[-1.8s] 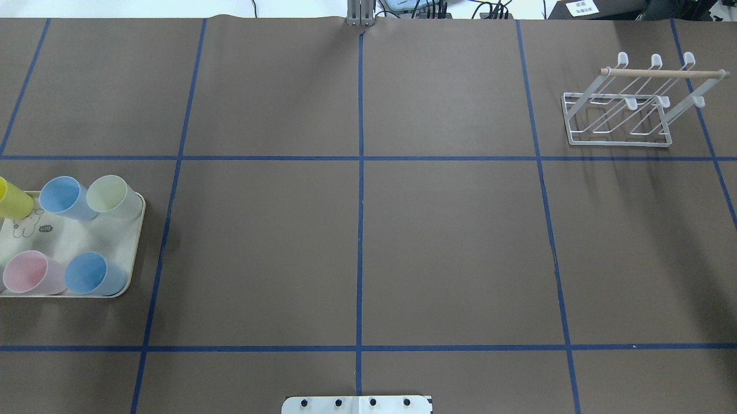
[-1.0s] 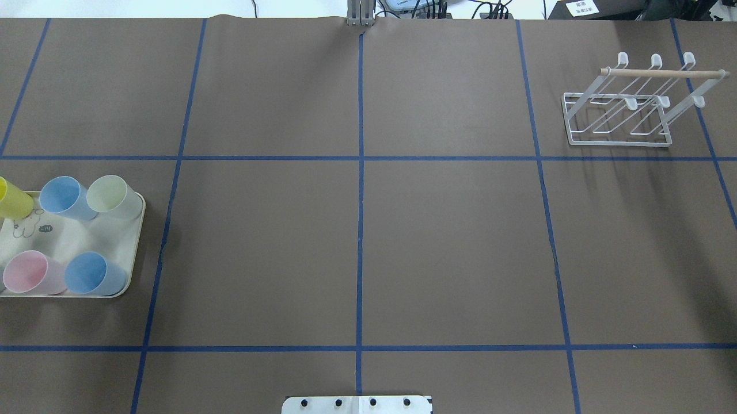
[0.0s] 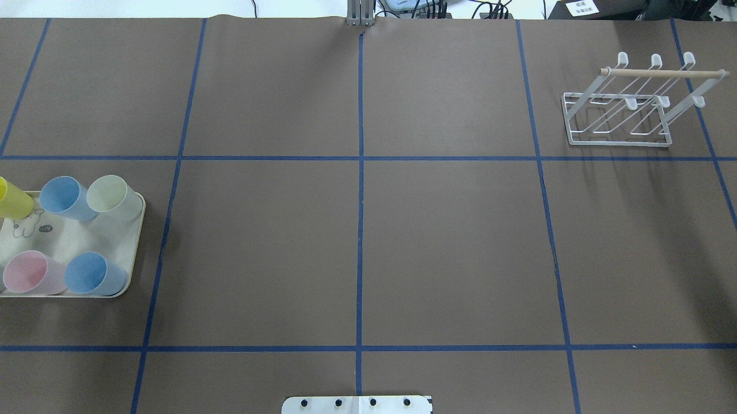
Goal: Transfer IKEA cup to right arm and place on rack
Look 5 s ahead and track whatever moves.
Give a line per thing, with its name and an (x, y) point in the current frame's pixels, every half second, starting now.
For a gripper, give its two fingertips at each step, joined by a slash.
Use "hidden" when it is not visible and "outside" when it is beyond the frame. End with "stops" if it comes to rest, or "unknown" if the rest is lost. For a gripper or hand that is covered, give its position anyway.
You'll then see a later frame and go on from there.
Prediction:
light grey cup: hidden hidden hidden hidden hidden hidden hidden hidden (136, 110) (271, 96) (337, 110)
robot's left gripper: outside outside outside outside outside outside outside outside (107, 129)/(108, 128) (252, 118)/(253, 117) (339, 136)/(339, 135)
robot's right gripper: outside outside outside outside outside outside outside outside (633, 113)/(669, 109) (540, 102)/(573, 111) (475, 101)/(506, 122)

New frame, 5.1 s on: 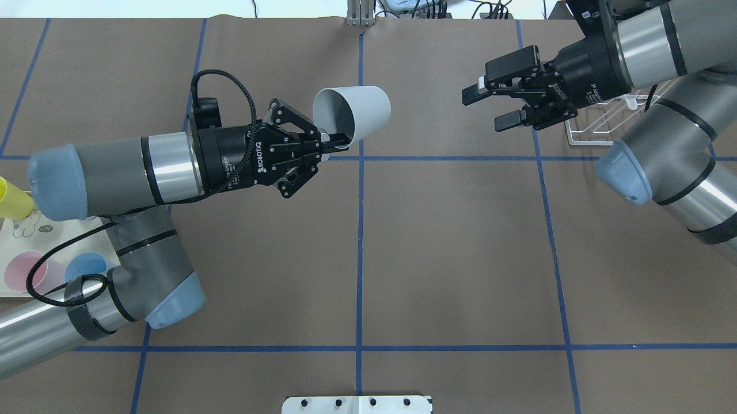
light grey cup: (351, 114) (336, 107) (335, 107) (352, 125) (360, 135) (359, 137) (357, 131) (357, 132) (370, 122) (472, 97) (572, 74)
robot's left gripper: (345, 141)/(345, 139) (333, 137)/(333, 135) (334, 140)/(333, 137) (348, 162)/(347, 160) (356, 169)/(356, 167) (355, 173)/(354, 171) (354, 167)/(353, 164) (354, 169)/(351, 162) (334, 187)/(310, 129) (309, 189)/(283, 129) (308, 190)/(287, 136)
robot's right gripper: (465, 100)/(495, 124) (406, 89)/(424, 133) (387, 98)/(397, 147) (383, 94)/(387, 149) (377, 98)/(380, 153) (376, 95)/(376, 148) (372, 102)/(371, 155) (368, 106)/(367, 150) (387, 92)/(383, 136) (489, 69)/(488, 99) (577, 64)/(594, 77)

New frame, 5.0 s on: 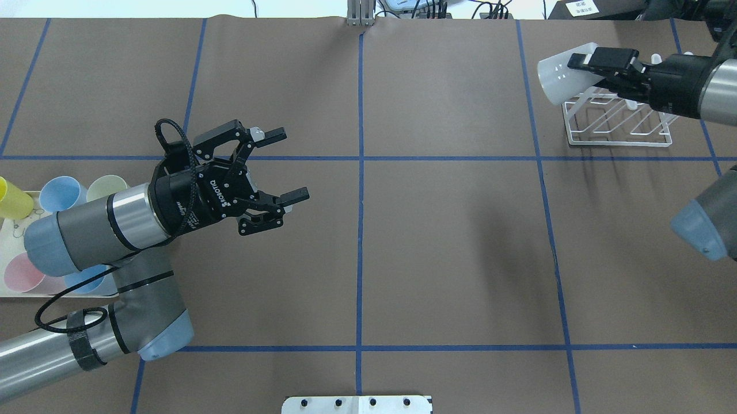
light grey cup: (569, 74) (637, 82) (643, 89) (640, 96) (637, 103) (630, 110) (623, 118) stops
robot's left gripper: (308, 190)/(287, 136) (308, 191)/(290, 140) (309, 195)/(292, 145) (308, 195)/(291, 146) (308, 195)/(291, 145) (295, 194)/(278, 146) (220, 156)/(200, 117) (117, 102)/(111, 71) outside outside outside
robot's right gripper: (572, 63)/(588, 78) (636, 76)/(663, 80) (655, 92)/(685, 93) (647, 92)/(676, 94) (631, 101)/(660, 102) (619, 101)/(657, 103) (599, 101)/(637, 104) (573, 119)/(610, 124) (554, 138)/(589, 142) (540, 150)/(575, 153) (526, 158)/(562, 161)

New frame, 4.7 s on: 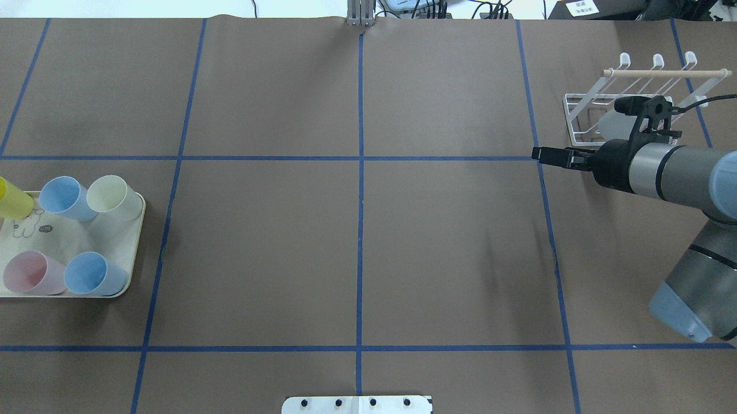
yellow cup: (10, 199) (10, 199) (10, 199) (7, 195) (4, 191) (3, 177) (43, 116) (144, 69) (271, 74) (350, 84) (373, 98)
robot's left gripper: outside outside outside outside outside outside (1, 115)/(2, 115) (132, 77)/(133, 76) (287, 104)/(287, 103) (333, 108)/(333, 106) (359, 126)/(358, 124)
robot's right gripper: (535, 153)/(571, 156) (523, 161)/(559, 164) (521, 164)/(557, 166) (520, 166)/(556, 167) (519, 167)/(555, 169) (516, 166)/(552, 168) (498, 148)/(529, 159) (485, 135)/(506, 154) (456, 113)/(468, 148) (453, 91)/(451, 141) (450, 84)/(446, 137)

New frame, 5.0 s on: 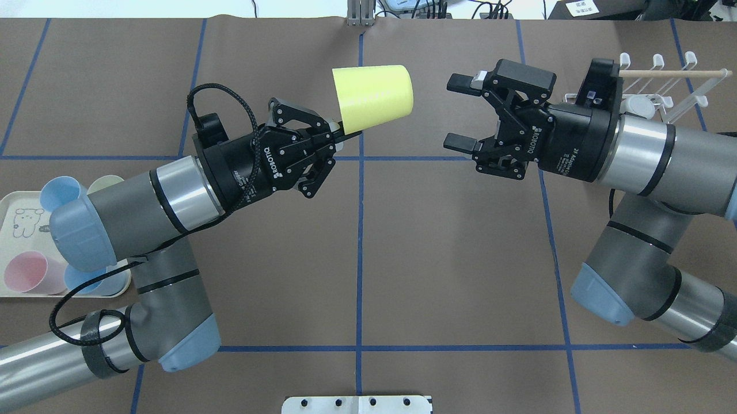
yellow cup: (372, 98) (398, 110) (419, 121) (430, 127) (433, 131) (438, 128) (443, 122) (488, 101) (560, 76) (611, 76) (656, 83)
robot's left gripper: (357, 125)/(357, 123) (387, 143)/(386, 142) (405, 146)/(405, 145) (411, 153)/(411, 152) (416, 159)/(416, 157) (417, 156)/(417, 155) (411, 167)/(404, 124) (383, 175)/(377, 121) (367, 184)/(372, 141) (365, 191)/(372, 150) (364, 193)/(371, 154)
robot's right gripper: (450, 84)/(446, 137) (447, 84)/(444, 137) (442, 85)/(439, 138) (439, 87)/(437, 137) (436, 90)/(435, 135) (436, 92)/(433, 131) (442, 87)/(439, 126) (488, 60)/(485, 97) (572, 39)/(579, 65) (654, 43)/(675, 55) (690, 57)/(718, 63)

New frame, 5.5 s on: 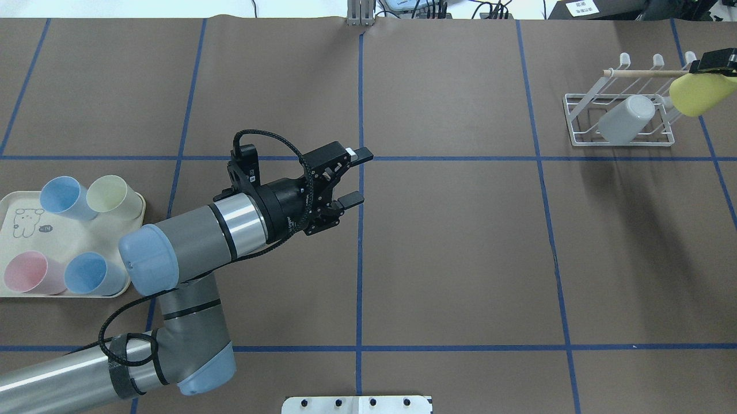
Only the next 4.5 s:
yellow cup: (704, 91) (695, 94) (686, 98) (678, 104) (669, 111) (661, 117) (661, 117) (661, 117) hidden (661, 117)
robot's left gripper: (362, 194)/(370, 155) (361, 196)/(369, 157) (362, 196)/(370, 158) (362, 196)/(370, 158) (352, 191)/(362, 154) (277, 172)/(295, 146) (216, 169)/(236, 149) (207, 168)/(228, 147) (183, 175)/(205, 155) (109, 171)/(141, 161)
robot's right gripper: (693, 68)/(723, 75) (676, 76)/(706, 82) (671, 79)/(700, 84) (666, 81)/(696, 87) (655, 78)/(697, 86) (619, 81)/(659, 85) (553, 86)/(591, 86) (544, 91)/(581, 91) (536, 115)/(572, 111) (554, 140)/(589, 136)

